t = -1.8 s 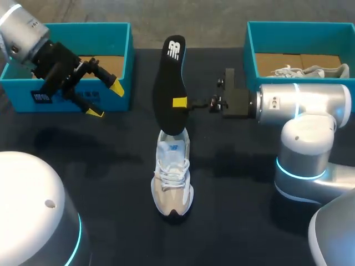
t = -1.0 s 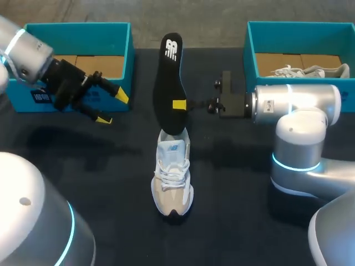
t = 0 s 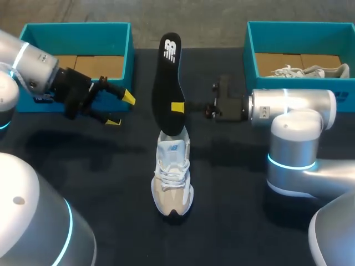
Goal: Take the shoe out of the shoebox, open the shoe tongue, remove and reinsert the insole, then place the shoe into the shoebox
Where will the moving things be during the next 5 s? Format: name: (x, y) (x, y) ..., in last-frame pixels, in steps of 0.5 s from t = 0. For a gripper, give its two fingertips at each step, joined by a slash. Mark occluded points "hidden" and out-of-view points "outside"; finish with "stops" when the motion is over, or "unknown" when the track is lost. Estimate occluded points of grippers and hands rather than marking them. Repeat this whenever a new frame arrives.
black insole: (169, 88) (165, 91) (164, 93) (165, 93) (167, 93) (170, 97) (171, 100) (170, 104) (170, 108) (171, 114) (169, 117)
robot's left gripper: (134, 103)/(121, 121) (139, 106)/(125, 124) (145, 110)/(130, 129) (147, 108)/(132, 127) (147, 108)/(132, 127) (151, 107)/(137, 126) (155, 106)/(141, 126) stops
robot's right gripper: (171, 106)/(172, 106) (167, 110)/(167, 110) (167, 113)/(168, 112) (170, 112)/(170, 112) (172, 112)/(172, 111) (173, 115)/(173, 115) (174, 119)/(175, 119) (173, 123)/(173, 122) (174, 129)/(174, 128) (174, 134)/(174, 134) (171, 140)/(172, 140)

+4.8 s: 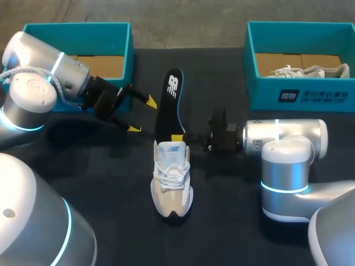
robot's right gripper: (172, 139)/(172, 139) (171, 139)/(171, 139) (170, 140)/(170, 140) (170, 140)/(170, 139) (172, 144)/(172, 144) (171, 144)/(171, 143) (169, 142)/(170, 140) (169, 137)/(169, 135) (169, 128)/(170, 126) (167, 124)/(167, 123) (169, 127)/(169, 127)

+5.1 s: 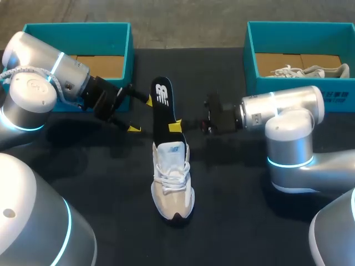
black insole: (167, 123) (167, 131) (168, 134) (168, 135) (168, 135) (168, 135) (169, 139) (169, 145) (169, 148) stops
robot's right gripper: (170, 128)/(170, 128) (170, 138)/(170, 137) (170, 143)/(170, 143) (169, 141)/(170, 139) (166, 134)/(167, 132) (166, 124)/(166, 123) (167, 127)/(167, 126) (169, 136)/(169, 135) (170, 144)/(170, 144) (166, 137)/(168, 135) (166, 129)/(167, 128)

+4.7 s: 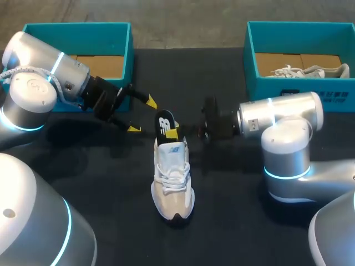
black insole: (169, 149) (170, 152) (170, 156) (171, 158) (171, 159) (170, 159) (170, 161) (171, 164) (170, 162) (171, 164) (172, 164)
robot's right gripper: (166, 134)/(167, 132) (167, 128)/(167, 127) (168, 136)/(168, 136) (168, 143)/(169, 143) (166, 136)/(168, 134) (167, 132)/(168, 132) (168, 140)/(168, 140) (167, 142)/(167, 142) (165, 136)/(166, 135) (166, 139)/(166, 139) (167, 142)/(169, 141)

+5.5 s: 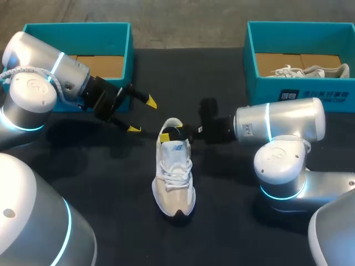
robot's left gripper: (155, 107)/(141, 128) (155, 107)/(141, 128) (155, 107)/(141, 128) (147, 108)/(131, 128) (132, 102)/(112, 121) (122, 95)/(99, 110) (120, 94)/(97, 110) (103, 89)/(80, 105) (95, 86)/(71, 102) stops
robot's right gripper: (161, 138)/(171, 131) (163, 130)/(177, 122) (165, 124)/(180, 116) (170, 121)/(175, 119) (169, 122)/(169, 122) (164, 125)/(164, 125) (163, 128)/(163, 128) (159, 129)/(159, 129) (165, 134)/(165, 134) (165, 134)/(165, 134) (166, 138)/(166, 138)

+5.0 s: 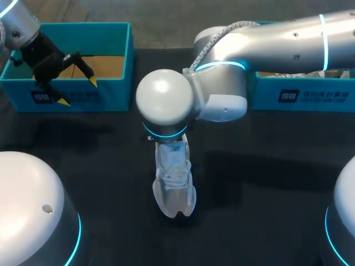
robot's right gripper: (166, 138)/(166, 138) (164, 143)/(164, 143) (166, 149)/(166, 149) (165, 138)/(165, 138) (166, 137)/(166, 137) (170, 146)/(170, 146) (170, 143)/(170, 143) (169, 143)/(169, 143) (167, 140)/(167, 140) (167, 139)/(170, 139) (165, 143)/(179, 141)

